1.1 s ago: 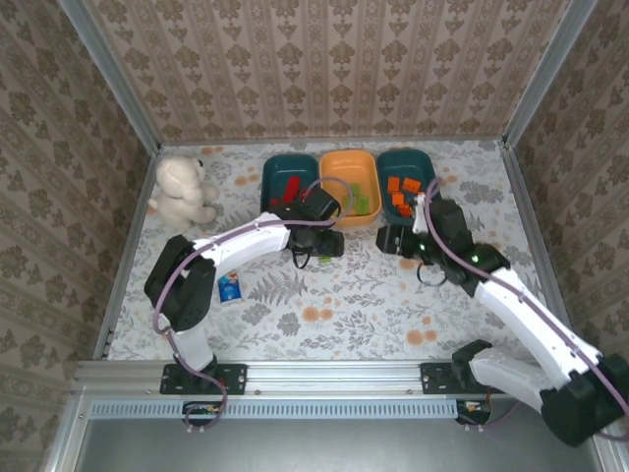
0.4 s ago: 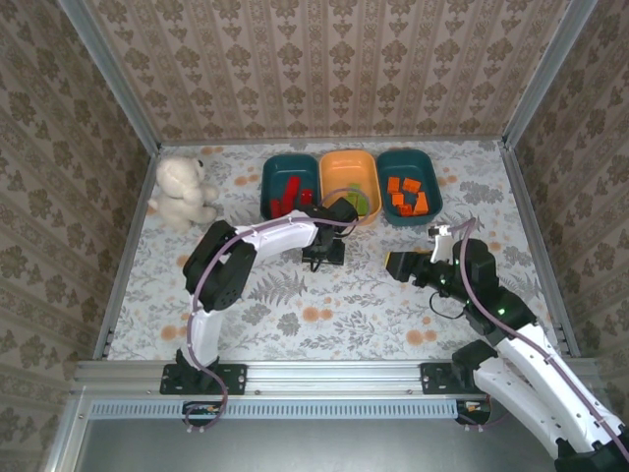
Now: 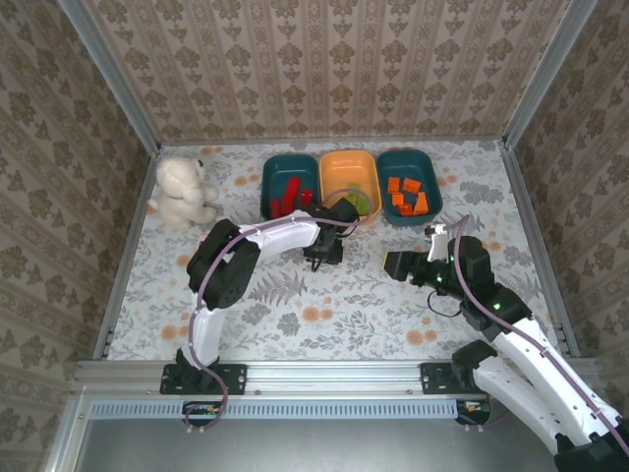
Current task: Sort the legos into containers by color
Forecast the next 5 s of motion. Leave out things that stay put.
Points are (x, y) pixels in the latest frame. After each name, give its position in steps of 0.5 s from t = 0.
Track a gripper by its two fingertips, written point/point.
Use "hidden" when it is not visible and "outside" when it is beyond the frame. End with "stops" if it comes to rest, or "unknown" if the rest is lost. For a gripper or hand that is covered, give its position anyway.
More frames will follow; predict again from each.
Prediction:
robot's left gripper: (318, 258)/(329, 260) (325, 231)/(336, 232) (341, 175)/(350, 176) (335, 188)/(345, 188) (337, 194)/(347, 193) (337, 190)/(353, 186) (318, 163)/(335, 157) (225, 247)/(260, 238) (161, 260)/(201, 250) (173, 247)/(208, 242) (184, 240)/(218, 236)
robot's right gripper: (384, 256)/(403, 256) (385, 248)/(404, 248) (382, 223)/(403, 226) (384, 220)/(405, 224) (383, 220)/(405, 225) (384, 220)/(405, 224) (392, 213)/(415, 218) (407, 220)/(443, 226) (438, 223)/(476, 236) (435, 222)/(470, 227) (426, 226)/(460, 229)

